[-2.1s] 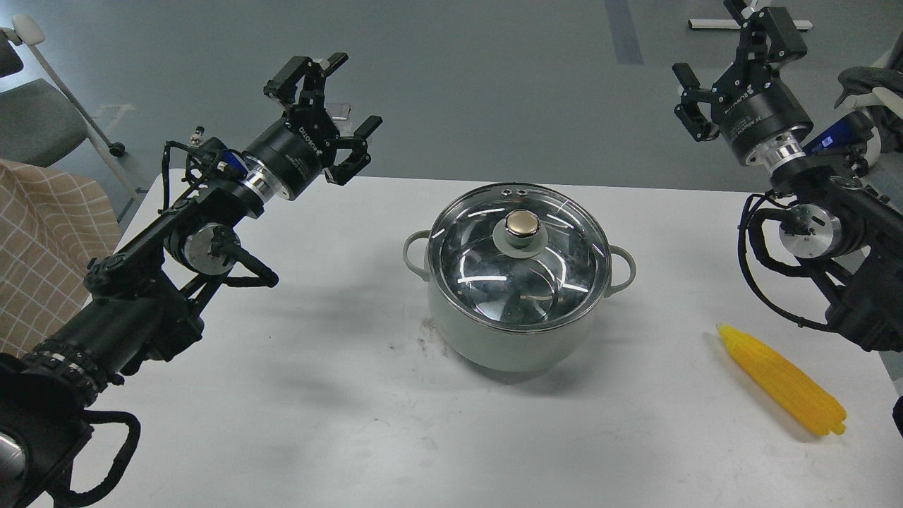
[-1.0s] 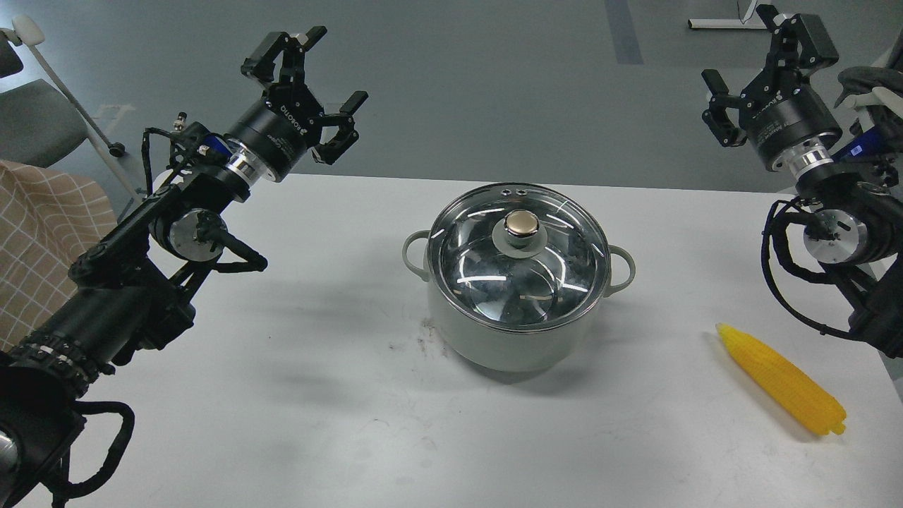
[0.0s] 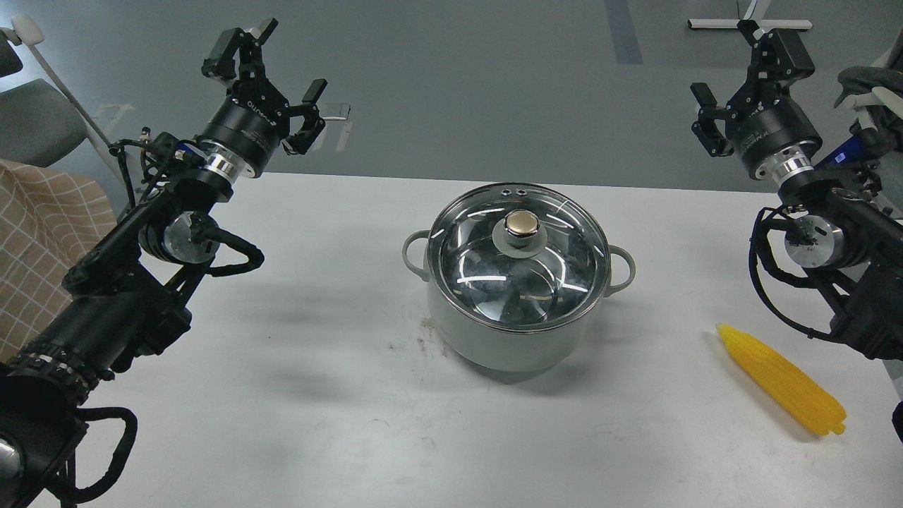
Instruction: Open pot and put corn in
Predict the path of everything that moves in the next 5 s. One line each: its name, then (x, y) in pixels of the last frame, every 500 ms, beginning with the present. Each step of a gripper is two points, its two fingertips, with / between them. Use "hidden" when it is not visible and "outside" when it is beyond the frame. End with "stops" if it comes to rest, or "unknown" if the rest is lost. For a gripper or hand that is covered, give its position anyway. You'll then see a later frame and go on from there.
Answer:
glass pot lid with gold knob: (519, 257) (519, 257) (519, 257) (519, 257) (519, 257) (519, 257) (518, 255) (518, 254) (521, 243) (459, 216) (286, 212)
robot's left gripper: (269, 23)/(317, 77) outside/(337, 41) (486, 24)/(448, 27) (560, 191)/(525, 135) (554, 226)/(521, 176) (538, 237)/(506, 194) (533, 234)/(512, 208) (531, 239)/(511, 213) (531, 229)/(525, 221) (483, 163)/(477, 154) (290, 191)/(283, 183)
robot's right gripper: (748, 24)/(700, 82) (749, 23)/(701, 80) (762, 42)/(715, 98) (789, 65)/(738, 120) (788, 70)/(737, 124) (789, 73)/(738, 127) (790, 78)/(739, 131) (789, 80)/(738, 133) stops

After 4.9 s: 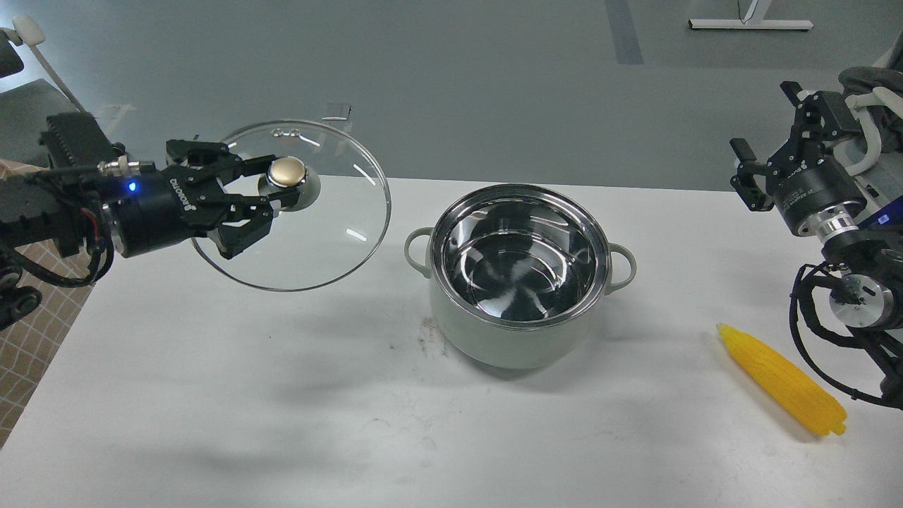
glass pot lid with gold knob: (291, 205) (246, 269) (246, 285) (245, 302) (246, 304) stops
yellow corn cob: (783, 380) (783, 380) (783, 380) (783, 380) (783, 380) (783, 380) (783, 380) (783, 380) (783, 380) (783, 374) (784, 360)
robot's left gripper: (297, 177)/(290, 168) (244, 247)/(237, 241) (243, 266)/(234, 260) (239, 284)/(227, 277) (250, 285)/(231, 276) (253, 289)/(225, 275) (235, 247)/(189, 229) (172, 16)/(174, 63) outside/(255, 9) outside/(273, 3) outside/(271, 1)
robot's right gripper: (791, 85)/(739, 137) (789, 91)/(738, 143) (787, 98)/(738, 149) (784, 103)/(735, 154) (783, 105)/(734, 156) (786, 105)/(736, 155) (790, 103)/(741, 153) (858, 23)/(815, 87) (840, 195)/(883, 204) (796, 335)/(846, 318) (753, 371)/(789, 356)

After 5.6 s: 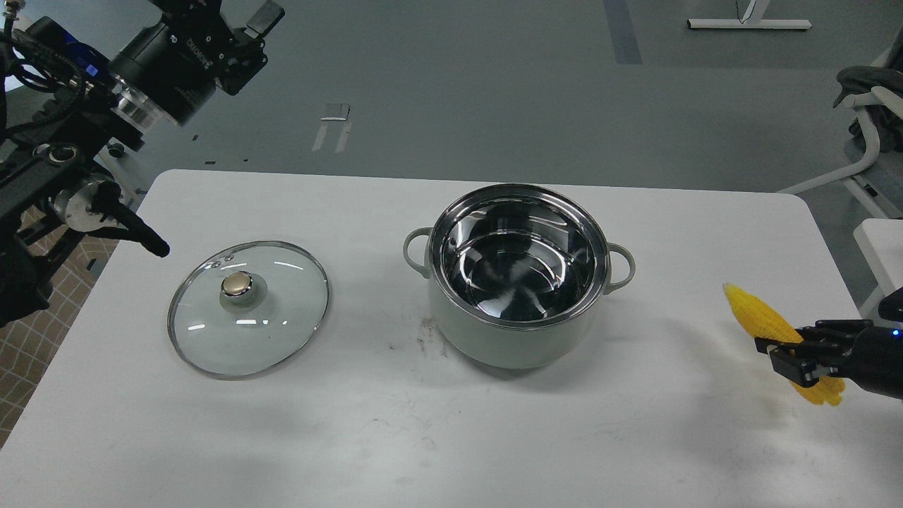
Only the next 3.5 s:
yellow corn cob: (785, 344) (723, 184) (573, 166) (529, 237) (523, 257) (518, 278) stops
robot's left gripper: outside/(272, 0) outside/(277, 2) outside/(272, 0) outside/(272, 0) outside/(270, 0) outside outside/(286, 18) (294, 23)/(333, 82)
robot's right gripper: (764, 359)/(764, 359) (720, 182)/(720, 182) (554, 180)/(554, 180) (517, 248)/(525, 235) (507, 275)/(525, 244) (496, 237)/(528, 197) outside/(580, 4) outside/(644, 38)

